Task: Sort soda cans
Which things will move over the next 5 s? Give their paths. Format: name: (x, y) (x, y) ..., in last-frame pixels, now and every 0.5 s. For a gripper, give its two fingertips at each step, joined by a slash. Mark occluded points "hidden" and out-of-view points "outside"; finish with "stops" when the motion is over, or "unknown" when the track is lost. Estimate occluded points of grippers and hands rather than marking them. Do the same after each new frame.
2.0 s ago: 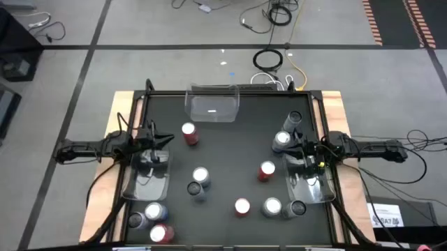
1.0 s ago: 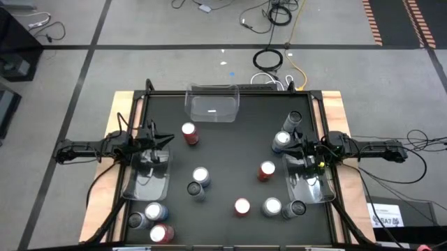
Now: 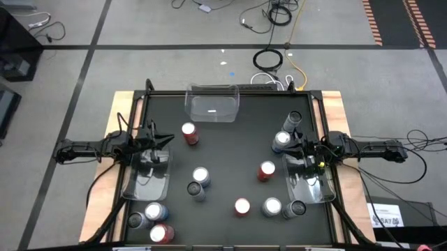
robot's right gripper: (280, 150)/(280, 150) (280, 150)/(280, 150) (279, 148)/(279, 148) (280, 145)/(280, 145) (286, 127)/(286, 127) (273, 116)/(273, 116) (289, 126)/(289, 126) (293, 129)/(294, 128) (288, 133)/(295, 129) (278, 142)/(290, 136) (264, 159)/(276, 156)

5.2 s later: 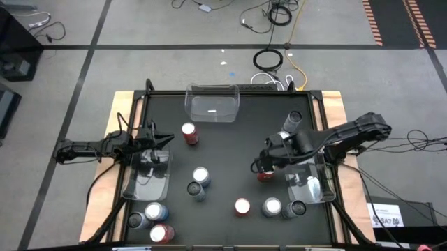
red soda can: (266, 171) (266, 171) (266, 171) (266, 171) (266, 171) (266, 171) hidden hidden (253, 123) (255, 120) (255, 119)
robot's right gripper: (264, 165)/(276, 161) (264, 167)/(276, 163) (262, 168)/(274, 163) (260, 169)/(275, 163) (259, 169)/(276, 162) (259, 171)/(276, 165) (260, 174)/(275, 169) (256, 171)/(268, 167) (247, 128)/(259, 125) (251, 118)/(263, 116) (248, 119)/(262, 116)

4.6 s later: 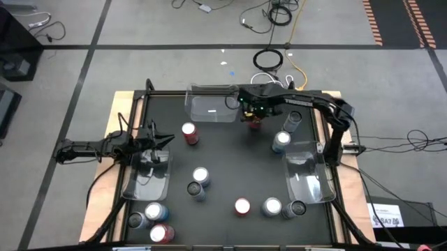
robot's left gripper: (175, 136)/(175, 138) (175, 136)/(175, 138) (175, 136)/(175, 138) (175, 138)/(175, 139) (171, 129)/(170, 129) (168, 126)/(169, 126) (173, 131)/(174, 131) (173, 132)/(174, 133) stops
robot's right gripper: (251, 118)/(262, 116) (249, 119)/(263, 116) (250, 115)/(265, 113) (261, 120)/(278, 117) (277, 133)/(294, 128) (284, 150)/(301, 146) (284, 171)/(300, 169) (281, 177)/(295, 176) (286, 180)/(289, 180) stops

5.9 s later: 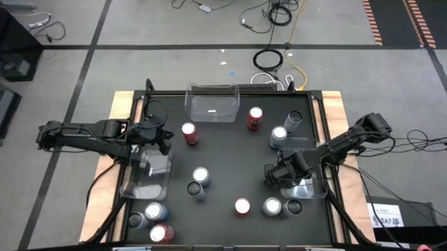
clear plastic bin: (302, 169) (297, 165) (292, 162) (280, 162) (273, 161) stops
blue soda can: (278, 137) (274, 133) (270, 130) (266, 130) stops
robot's left gripper: (174, 134)/(175, 135) (174, 134)/(175, 135) (174, 134)/(175, 135) (174, 134)/(175, 135) (174, 134)/(175, 135) (175, 133)/(176, 134) (171, 126)/(176, 130) (169, 121)/(178, 126) (185, 122)/(189, 126) (195, 111)/(201, 120) (214, 118)/(220, 128)
robot's right gripper: (280, 173)/(280, 173) (276, 169)/(276, 169) (270, 167)/(270, 167) (261, 166)/(261, 166) (251, 167)/(251, 167) (249, 167)/(253, 167) (249, 157)/(255, 157) (273, 150)/(277, 147) (296, 143)/(299, 138) (288, 149)/(291, 145) (284, 151)/(287, 147)

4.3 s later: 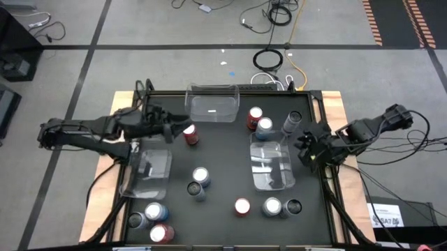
robot's left gripper: (191, 117)/(195, 123) (209, 110)/(216, 120) (219, 127)/(226, 137) (225, 135)/(230, 145) (226, 127)/(233, 138) (225, 130)/(234, 144) (215, 131)/(226, 141) (211, 125)/(223, 135) (184, 118)/(199, 127) (181, 126)/(196, 134) (182, 127)/(196, 134)
robot's right gripper: (293, 145)/(297, 140) (285, 151)/(288, 147) stops

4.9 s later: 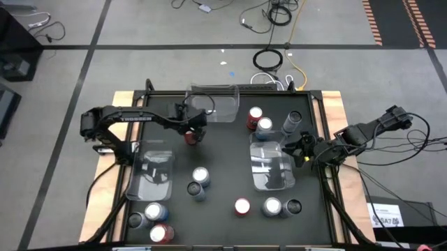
red soda can: (190, 134) (190, 134) (188, 134) (175, 126) (168, 125) stops
robot's left gripper: (181, 126)/(196, 134) (182, 128)/(196, 135) (181, 129)/(192, 134) (167, 118)/(179, 123) (162, 121)/(175, 125) (160, 122)/(175, 125) (159, 122)/(174, 125) (157, 116)/(172, 118) (155, 122)/(169, 123) (161, 132)/(175, 133) (165, 148)/(179, 151)

